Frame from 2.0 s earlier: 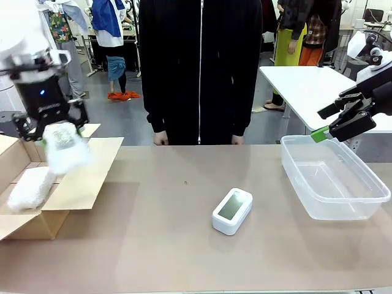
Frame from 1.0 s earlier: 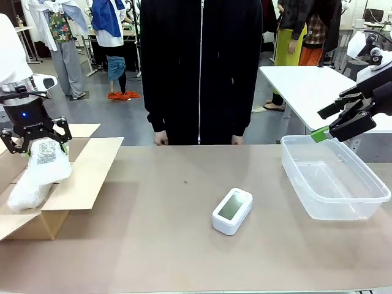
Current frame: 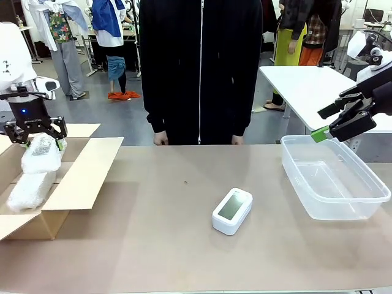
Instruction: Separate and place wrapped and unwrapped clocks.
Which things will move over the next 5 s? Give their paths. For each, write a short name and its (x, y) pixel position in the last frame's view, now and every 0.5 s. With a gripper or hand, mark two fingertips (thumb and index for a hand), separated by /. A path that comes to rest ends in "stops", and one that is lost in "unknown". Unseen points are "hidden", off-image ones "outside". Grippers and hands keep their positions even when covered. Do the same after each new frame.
bubble-wrapped clock: (43, 154) (55, 156) (72, 166) stops
robot's left gripper: (60, 150)/(31, 153) (66, 148)/(39, 151) (69, 152)/(39, 156) (67, 155)/(37, 159) (58, 146)/(26, 152) (29, 142)/outside (25, 145)/outside stops

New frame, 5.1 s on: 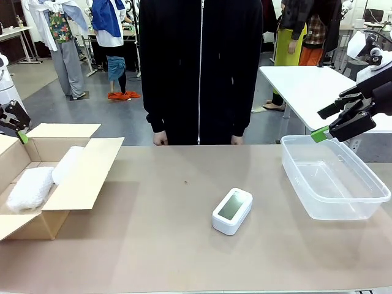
hand on the left: (166, 146)/(162, 151) (166, 146)/(161, 151) (165, 146)/(161, 151) (166, 146)/(162, 151) (166, 146)/(162, 151) (167, 146)/(162, 151) (166, 146)/(162, 151) (165, 146)/(161, 151) (159, 146)/(154, 151) stops
hand on the right: (233, 147)/(236, 152) (232, 147)/(236, 152) (232, 147)/(236, 152) (233, 147)/(236, 152) (233, 147)/(237, 152) (233, 147)/(237, 152) (241, 131)/(247, 135) (236, 97)/(247, 104) (227, 115)/(246, 127) (224, 114)/(242, 127) (218, 118)/(233, 133)
robot's left gripper: (25, 142)/outside (25, 142)/outside (45, 131)/(8, 135) (103, 125)/(78, 117) (100, 154)/(91, 137) (92, 148)/(87, 130) (96, 144)/(89, 126) stops

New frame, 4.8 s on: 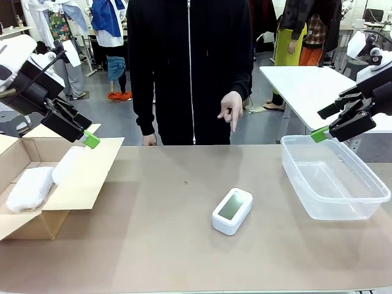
hand on the left: (155, 146)/(151, 152) (161, 146)/(157, 151) (164, 146)/(160, 151) stops
robot's right gripper: (321, 115)/(314, 137) (321, 115)/(314, 137) (321, 115)/(314, 137) (321, 115)/(314, 137) (308, 114)/(306, 138) (237, 128)/(250, 153) (231, 145)/(255, 168) (230, 141)/(252, 164) (224, 178)/(248, 199) (221, 193)/(245, 211) (224, 198)/(249, 214)

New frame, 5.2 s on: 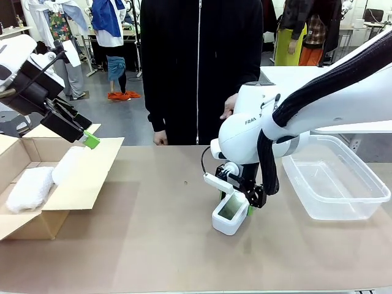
white digital clock: (232, 211) (232, 211) (233, 208) (233, 203) (234, 192) (237, 171) (238, 169) (238, 169) (234, 165) (256, 159) (284, 153)
hand on the right: (221, 118)/(235, 135) (221, 119)/(235, 135) (221, 115)/(235, 130) (222, 111)/(235, 124) (224, 118)/(236, 128) (231, 142)/(236, 147) (233, 147)/(236, 151) stops
robot's right gripper: (223, 199)/(248, 214) (223, 199)/(248, 214) (223, 204)/(246, 218) (223, 205)/(245, 217) (229, 176)/(249, 192) (233, 151)/(252, 171) (232, 159)/(251, 178) (232, 159)/(251, 177) (232, 158)/(250, 177) (268, 130)/(267, 149) (334, 129)/(318, 136)

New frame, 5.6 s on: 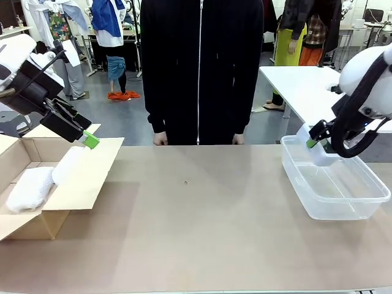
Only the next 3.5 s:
white digital clock: (318, 145) (316, 160) (315, 173) (314, 175) stops
robot's right gripper: (328, 145)/(309, 144) (322, 166)/(303, 165) (326, 170)/(304, 169) (335, 157)/(310, 157) (357, 137)/(327, 139) (359, 134)/(328, 136) stops

